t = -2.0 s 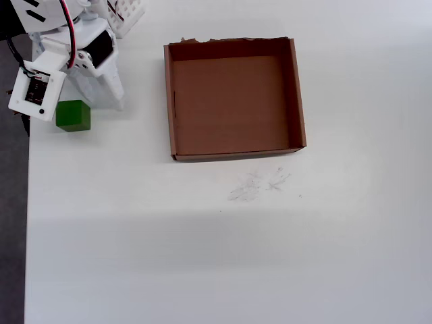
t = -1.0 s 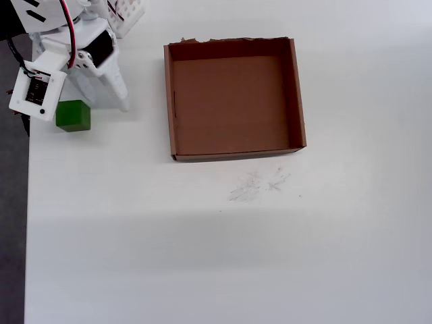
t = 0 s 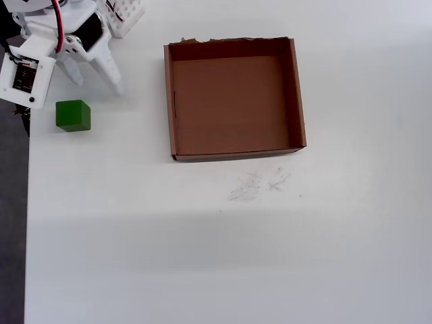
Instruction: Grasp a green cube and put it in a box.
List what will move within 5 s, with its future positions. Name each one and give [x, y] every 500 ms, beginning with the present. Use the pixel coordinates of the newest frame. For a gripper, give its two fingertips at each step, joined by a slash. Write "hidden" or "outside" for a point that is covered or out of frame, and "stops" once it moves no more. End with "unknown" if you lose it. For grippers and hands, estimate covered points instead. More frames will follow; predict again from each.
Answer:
green cube: [73, 115] [73, 115] [73, 115] [74, 115] [74, 116] [74, 117] [74, 118] [107, 121] [148, 125] [189, 128] [210, 100]
gripper: [81, 90]/[101, 97] [52, 102]/[78, 106] [47, 123]/[75, 121] [57, 129]/[79, 127] [62, 127]/[75, 126] [62, 130]/[74, 129] [61, 132]/[68, 132] [64, 129]/[72, 129] [100, 142]/[109, 142] [173, 139]/[182, 139] [202, 113]/[209, 112]

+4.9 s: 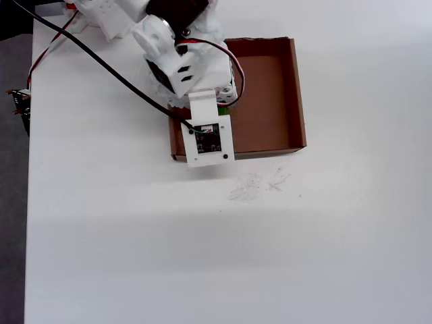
green cube: [213, 102] [198, 92] stops
gripper: [205, 119]/[213, 119] [188, 99]/[197, 98] [173, 90]/[188, 90] [132, 103]/[149, 103] [98, 100]/[111, 99] [93, 99]/[104, 98] [91, 98]/[101, 97] [89, 97]/[96, 97] [89, 96]/[96, 96] [90, 94]/[101, 95] [91, 92]/[102, 96]

